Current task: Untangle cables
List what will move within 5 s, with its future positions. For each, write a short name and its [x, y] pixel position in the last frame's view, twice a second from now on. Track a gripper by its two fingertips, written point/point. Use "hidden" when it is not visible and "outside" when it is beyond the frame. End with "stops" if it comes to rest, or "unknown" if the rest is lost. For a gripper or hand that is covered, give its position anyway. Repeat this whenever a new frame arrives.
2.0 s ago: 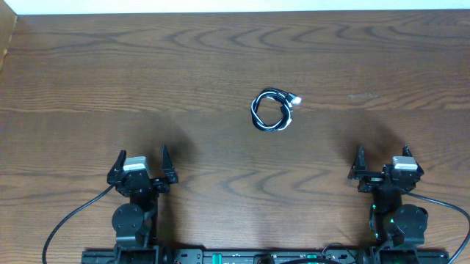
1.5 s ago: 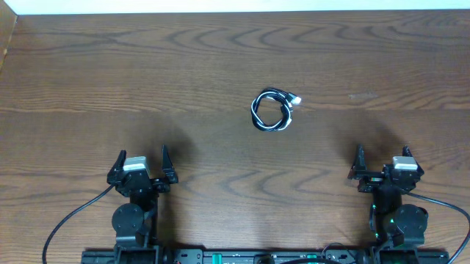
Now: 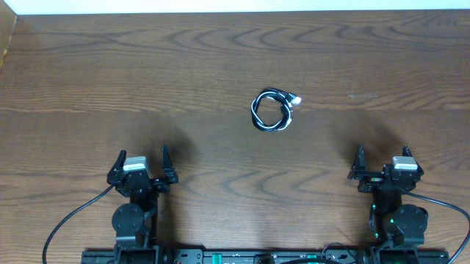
robot's left gripper: [126, 152]/[164, 148] [126, 152]/[164, 148] [134, 151]/[171, 150] [142, 157]/[180, 161] [134, 144]/[175, 146] [133, 136]/[174, 139] [136, 127]/[177, 130] [142, 125]/[176, 128] [147, 95]/[186, 101] [205, 89]/[233, 104] [238, 92]/[264, 110]
robot's right gripper: [358, 146]/[401, 147] [358, 146]/[401, 147] [359, 145]/[401, 147] [354, 146]/[393, 147] [358, 152]/[401, 149] [348, 116]/[390, 108] [338, 112]/[377, 103] [341, 112]/[372, 103] [341, 94]/[381, 82] [328, 94]/[361, 86] [328, 100]/[358, 97]

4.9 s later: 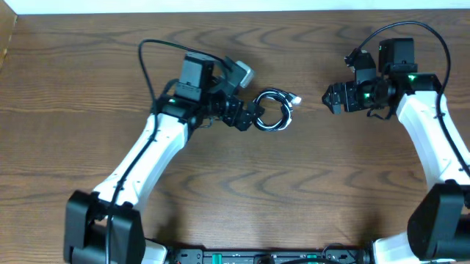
black cable: [272, 109] [272, 109] [272, 109] [272, 109] [272, 109] [275, 105] [278, 99] [281, 93] [282, 101] [282, 116] [282, 122]
white cable: [274, 111] [274, 111] [274, 111] [274, 111] [274, 111] [276, 106] [278, 100] [280, 94] [282, 101] [281, 116] [281, 123]
robot's left gripper: [238, 93]/[263, 111] [243, 92]/[270, 102] [246, 101]/[270, 107] [251, 107]/[272, 112] [247, 109]/[266, 114] [256, 111]/[257, 111] [266, 85]/[267, 86] [273, 84]/[274, 84] [278, 88]/[282, 89] [276, 94]/[280, 95] [264, 96]/[274, 99]
robot's right gripper: [325, 99]/[355, 95] [336, 99]/[368, 99] [337, 100]/[369, 100] [338, 103]/[368, 103] [339, 104]/[368, 105] [342, 103]/[365, 104] [332, 103]/[359, 104] [314, 97]/[335, 97] [308, 80]/[324, 86] [298, 93]/[319, 102] [305, 107]/[328, 117]

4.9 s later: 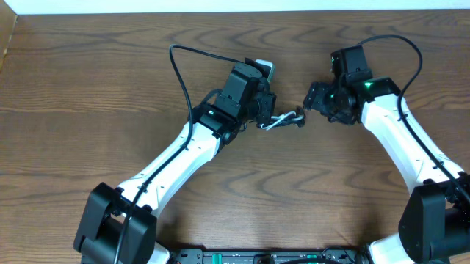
black cable: [283, 119] [281, 132] [278, 146] [279, 146] [280, 146] [275, 145] [276, 143] [281, 134] [287, 122] [290, 114] [290, 116]
white cable: [281, 120] [281, 134] [280, 147] [280, 147] [281, 147] [276, 147] [276, 146] [282, 138] [288, 127] [292, 121] [292, 123]
robot's left gripper: [264, 95]/[275, 98] [259, 100]/[269, 103] [250, 103]/[264, 107] [247, 110]/[261, 114] [252, 115]/[265, 119] [250, 118]/[264, 122] [249, 122]/[262, 126] [252, 127]/[274, 134] [265, 122]/[288, 130] [267, 121]/[290, 129] [260, 120]/[284, 127]
robot's right gripper: [305, 102]/[328, 112] [302, 127]/[323, 137] [292, 145]/[310, 151] [296, 145]/[309, 148] [294, 144]/[309, 147] [287, 149]/[299, 151] [291, 147]/[292, 147] [305, 120]/[305, 120] [308, 116]/[308, 116] [307, 117]/[307, 117] [304, 117]/[304, 117]

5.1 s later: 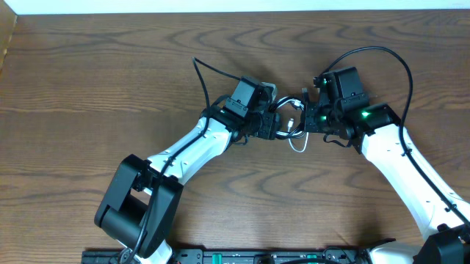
black cable: [290, 117] [292, 118] [294, 117] [294, 118] [293, 119] [278, 123] [270, 117] [268, 113] stops
white cable: [292, 124] [293, 124] [295, 124] [295, 122] [294, 124] [276, 126] [266, 120] [264, 115] stops
robot's left gripper: [262, 121]/[281, 126] [271, 122]/[273, 122] [270, 121]/[293, 127] [278, 124]/[279, 125] [275, 121]/[277, 122] [264, 110]/[265, 111] [274, 94]/[275, 94] [258, 81]/[259, 82] [238, 111]/[253, 115] [248, 114]/[262, 130] [256, 110]/[269, 131]
robot's right gripper: [304, 117]/[304, 117] [307, 118]/[307, 118] [306, 117]/[306, 117] [304, 113]/[304, 113] [310, 118]/[310, 118] [305, 117]/[340, 122] [295, 120]/[320, 123] [288, 123]/[306, 124] [282, 127]/[301, 127] [295, 123]/[316, 125] [301, 121]/[323, 125]

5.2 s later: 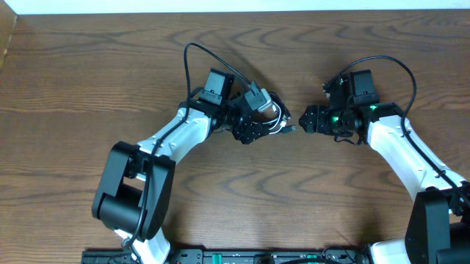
black cable: [267, 112] [267, 112] [267, 112] [267, 112] [267, 112] [267, 112] [267, 111] [266, 108] [263, 109] [260, 112] [257, 116]
white cable: [264, 114] [264, 114] [265, 114] [265, 114] [265, 114] [265, 114] [265, 113] [264, 110] [260, 108] [256, 110] [252, 111]
robot's left gripper: [257, 112]/[268, 133] [260, 118]/[265, 128] [260, 122]/[261, 122] [258, 106]/[266, 120] [254, 103]/[265, 122] [253, 109]/[264, 128] [253, 111]/[264, 128] [259, 118]/[260, 119] [263, 91]/[264, 92] [258, 81]/[259, 82] [259, 84]/[260, 86]
robot's right gripper: [300, 122]/[321, 125] [298, 122]/[319, 125] [298, 122]/[319, 125] [297, 124]/[319, 127] [296, 124]/[318, 127] [296, 123]/[319, 127] [296, 123]/[319, 127] [295, 123]/[319, 127] [295, 124]/[319, 127] [284, 126]/[305, 125] [277, 120]/[291, 117]

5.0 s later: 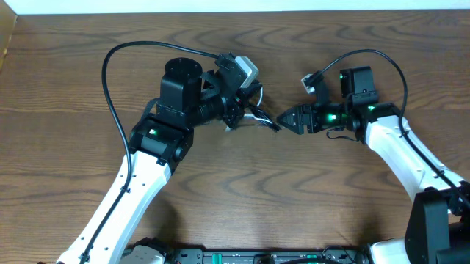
black cable: [257, 116] [262, 116] [260, 117] [271, 115] [294, 113] [322, 108] [304, 99] [299, 99] [298, 104] [299, 120] [303, 139]
white cable: [252, 111] [261, 109] [258, 110] [266, 108] [281, 107] [313, 108] [296, 98] [292, 97] [293, 101] [295, 119] [300, 149]
robot's left gripper: [259, 84]/[260, 86] [259, 83]/[260, 84] [260, 81]/[261, 82] [260, 77]/[261, 78] [247, 83]/[248, 84] [243, 87]/[255, 96] [271, 116]/[280, 126] [298, 125]/[304, 143] [291, 106]/[303, 128] [282, 103]/[297, 125] [288, 110]/[301, 133]
robot's right gripper: [277, 120]/[291, 117] [262, 126]/[278, 120] [257, 124]/[272, 120] [268, 121]/[268, 121] [300, 120]/[300, 120] [339, 112]/[339, 112] [320, 99]/[320, 99] [312, 101]/[312, 101] [309, 110]/[309, 110] [306, 109]/[306, 109] [306, 108]/[306, 108]

